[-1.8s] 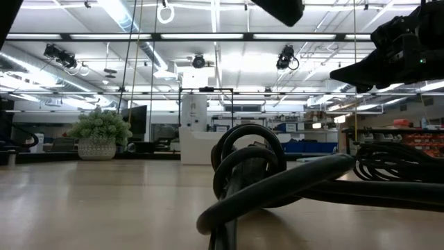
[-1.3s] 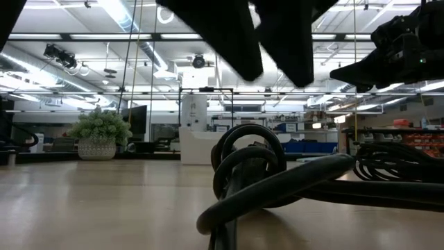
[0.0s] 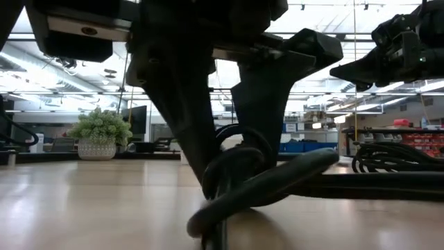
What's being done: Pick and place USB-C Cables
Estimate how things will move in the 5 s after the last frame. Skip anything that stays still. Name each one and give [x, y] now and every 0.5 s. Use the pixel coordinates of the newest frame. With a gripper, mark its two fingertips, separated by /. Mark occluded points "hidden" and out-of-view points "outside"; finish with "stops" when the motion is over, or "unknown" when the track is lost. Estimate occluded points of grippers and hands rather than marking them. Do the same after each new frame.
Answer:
knotted black cable bundle: [284, 183] [288, 187] [295, 117] [316, 54] [284, 39] [253, 11] hidden hidden hidden hidden hidden
robot's left gripper: [257, 181]/[208, 191] [241, 183]/[221, 186] [246, 129]/[240, 128] [277, 69]/[276, 67] [267, 48]/[268, 46] [245, 11]/[246, 8] outside outside outside outside outside

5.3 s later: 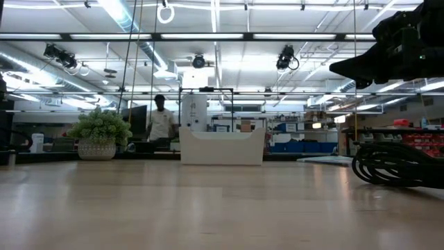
knotted black cable bundle: hidden hidden [228, 3] [236, 22] [234, 58] [221, 90] [215, 111] [217, 123] [220, 131] [227, 138] [236, 145]
white plastic bin: [222, 147] [222, 147] [222, 147] [222, 147] [222, 147] [222, 147] [222, 147] [224, 147] [231, 147] [233, 147] [240, 147]
robot's left gripper: outside outside outside [251, 26]/[252, 24] [236, 67]/[237, 65] [207, 91]/[208, 89] [203, 110]/[203, 109] [212, 119]/[212, 119] [216, 133]/[216, 133] [219, 138]/[220, 139] [224, 146]/[225, 146]

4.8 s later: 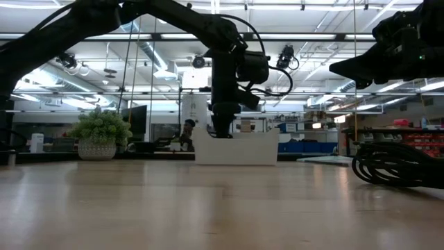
knotted black cable bundle: [232, 144] [240, 146] [241, 149] hidden hidden hidden hidden hidden hidden hidden hidden
robot's left gripper: [223, 143]/[223, 144] [230, 146]/[230, 147] [230, 153]/[230, 154] [229, 153]/[233, 156] [225, 139]/[230, 142] [245, 107]/[249, 103] [261, 93]/[261, 86] [286, 72]/[273, 65] [358, 13]/[348, 4] outside [391, 81]/[386, 73]

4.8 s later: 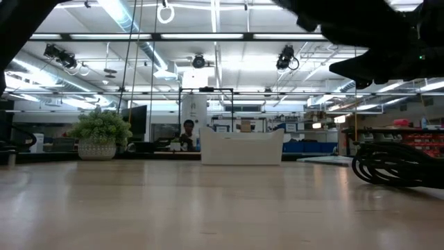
black cable coil with red strap: [406, 165] [406, 165] [406, 165] [389, 174] [389, 173] [390, 172] [388, 170] [387, 168] [385, 108] [385, 50] [361, 14]
robot's left gripper: [405, 45]/[405, 30] [431, 41]/outside outside [366, 163]/[361, 165] [386, 117]/[383, 114] [399, 141]/[383, 150] [371, 178]/[361, 191] [361, 180]/[359, 183] [361, 120]/[361, 121] [365, 65]/[365, 64] [359, 19]/[360, 18]

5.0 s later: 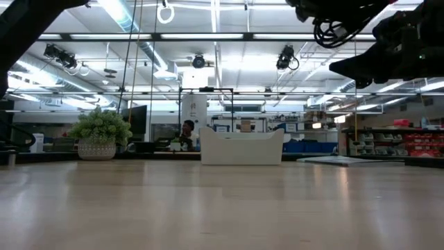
black cable coil with red strap: [361, 14] [327, 10] [293, 6] [270, 23] [257, 55] [244, 93] [236, 120] [240, 126] [241, 133] [241, 139] [241, 143]
robot's left gripper: [359, 19]/[360, 18] [334, 7]/[335, 6] [292, 5]/[293, 3] [270, 20]/[271, 19] [243, 57]/[244, 56] [230, 92]/[231, 92] [220, 123]/[222, 122] [227, 126]/[229, 126] [228, 135]/[229, 135] [226, 145]/[228, 145] [227, 149]/[229, 149]

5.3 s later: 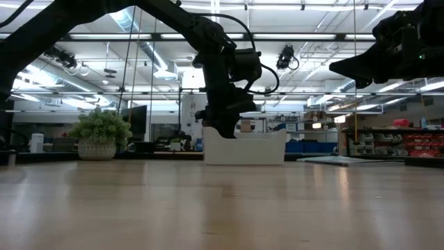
robot's left gripper: [227, 149]/[229, 149] [224, 149]/[231, 150] [229, 139]/[238, 138] [243, 108]/[252, 104] [244, 80]/[252, 73] [237, 50]/[242, 43] outside outside outside outside outside

